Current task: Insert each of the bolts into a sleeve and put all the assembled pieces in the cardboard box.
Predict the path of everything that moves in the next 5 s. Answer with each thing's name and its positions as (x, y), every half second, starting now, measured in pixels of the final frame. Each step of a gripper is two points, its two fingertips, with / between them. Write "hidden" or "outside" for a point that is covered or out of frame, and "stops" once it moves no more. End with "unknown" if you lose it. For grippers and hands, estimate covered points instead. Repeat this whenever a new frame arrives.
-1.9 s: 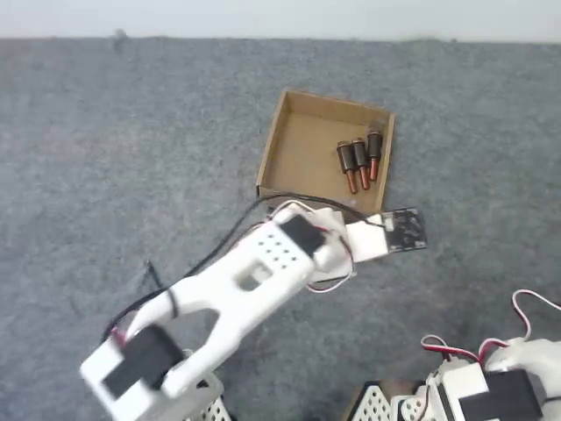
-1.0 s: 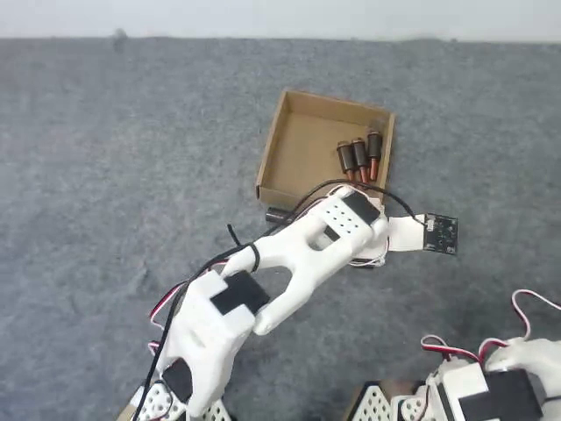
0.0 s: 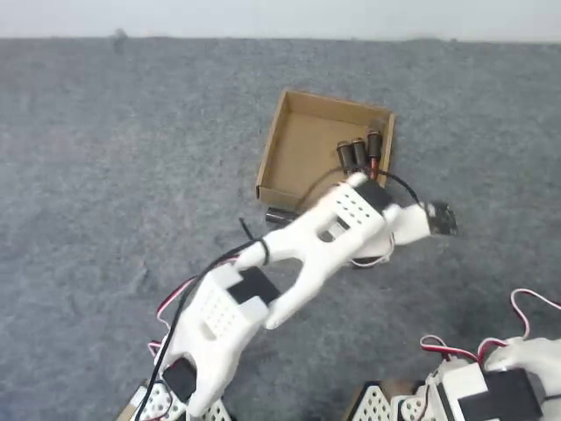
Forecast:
black sleeve: hidden hidden hidden hidden hidden hidden (315, 157) (311, 190) (306, 217) (302, 219) (299, 221)
left gripper: (344, 229)/(345, 239) (286, 195)/(293, 202) (210, 205)/(219, 209) (158, 224)/(169, 225) (158, 225)/(168, 226) (157, 227)/(167, 228) (156, 227)/(167, 228) (158, 223)/(168, 224) (166, 213)/(177, 214) (202, 184)/(214, 186) (238, 154)/(251, 157)
right gripper: outside outside (468, 222)/(485, 223) (419, 161)/(437, 159) (378, 157)/(398, 154) (338, 153)/(359, 149) (304, 157)/(327, 151) (300, 191)/(321, 183) (296, 219)/(316, 209) (292, 221)/(312, 211) (288, 223)/(309, 213)

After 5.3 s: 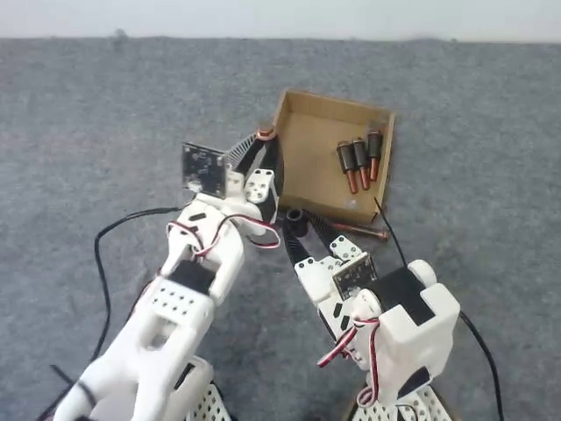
copper bolt: (266, 139) (276, 163) (284, 183) (289, 197) (293, 204) (298, 211) (310, 214) (310, 214) (311, 214) (319, 210) (329, 176)
black sleeve: (296, 222) (297, 223) (297, 223) (298, 222) (300, 221) (302, 220) (310, 217) (310, 216) (311, 215) (319, 211) (330, 177)
left gripper: (259, 137)/(273, 139) (269, 160)/(284, 163) (276, 179)/(291, 182) (281, 193)/(297, 196) (286, 201)/(302, 205) (291, 209)/(307, 213) (288, 210)/(318, 220) (290, 208)/(320, 220) (261, 200)/(295, 210) (204, 211)/(221, 213) (169, 234)/(180, 234)
right gripper: (286, 224)/(307, 214) (286, 224)/(307, 214) (287, 225)/(307, 214) (288, 224)/(308, 213) (290, 223)/(310, 212) (292, 221)/(312, 211) (300, 217)/(321, 206) (301, 215)/(322, 205) (301, 215)/(322, 204) (308, 210)/(330, 201) (318, 176)/(341, 168)

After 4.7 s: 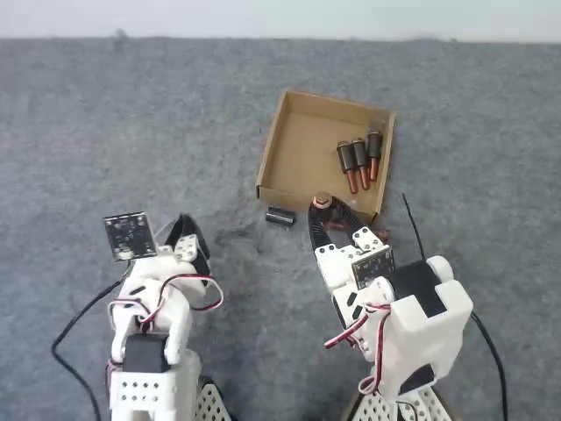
copper bolt: (323, 208) (334, 155) (322, 128) (322, 144) (333, 170) (333, 171) hidden hidden hidden (332, 170) hidden
black sleeve: (323, 209) (335, 156) (322, 128) hidden hidden hidden hidden hidden hidden (331, 165) hidden
left gripper: (179, 218)/(188, 216) (163, 246)/(175, 246) stops
right gripper: (312, 208)/(334, 200) (323, 155)/(346, 146) (310, 130)/(332, 123) (313, 146)/(331, 140) (323, 167)/(341, 162) (319, 164)/(343, 158) (275, 204)/(295, 189) (275, 212)/(293, 197) (274, 219)/(290, 205) (275, 223)/(288, 210) (288, 210)/(301, 199)

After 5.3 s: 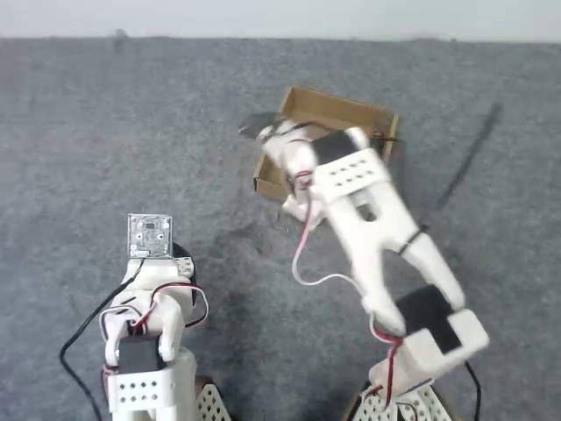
left gripper: (163, 246)/(175, 246) (163, 246)/(175, 246) (164, 245)/(176, 245) (178, 244)/(190, 245) (202, 241)/(214, 243) (239, 249)/(252, 253) (292, 248)/(309, 256) (328, 231)/(347, 241) (334, 217)/(357, 231) (334, 213)/(354, 230) (335, 211)/(350, 232)
right gripper: (296, 203)/(309, 192) (373, 209)/(389, 204) (421, 245)/(438, 245) (441, 271)/(458, 274) (441, 275)/(458, 279) stops

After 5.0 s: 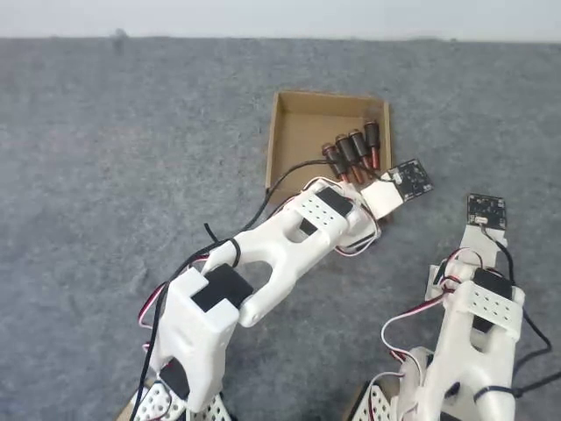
left gripper: (335, 211)/(350, 232) (340, 208)/(351, 233) (344, 204)/(352, 229) (347, 202)/(354, 228) (348, 207)/(353, 232) (350, 209)/(355, 232) (350, 213)/(357, 232) (336, 219)/(351, 235) (322, 223)/(340, 238) (324, 222)/(340, 235) (331, 220)/(342, 230)

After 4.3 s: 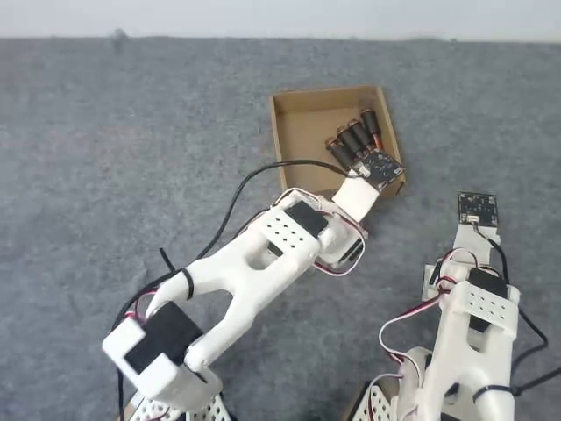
black sleeve: hidden hidden hidden hidden hidden hidden hidden hidden (363, 125) (339, 125) (298, 168)
copper bolt: (341, 223) hidden hidden hidden hidden hidden hidden hidden (146, 230) stops
left gripper: (321, 223)/(339, 238) (328, 221)/(341, 232) (336, 218)/(344, 226) (317, 217)/(325, 224) (298, 216)/(307, 222) (262, 216)/(272, 221) (177, 222)/(188, 223) (156, 226)/(169, 225) (139, 229)/(153, 227) stops
right gripper: (437, 275)/(453, 278) (437, 275)/(453, 278) (437, 275)/(453, 278) (437, 276)/(453, 278) (437, 276)/(453, 279) (433, 265)/(450, 266) (412, 210)/(430, 207) (380, 163)/(402, 159) (350, 125)/(375, 120) (327, 125)/(351, 119) (287, 169)/(309, 161)

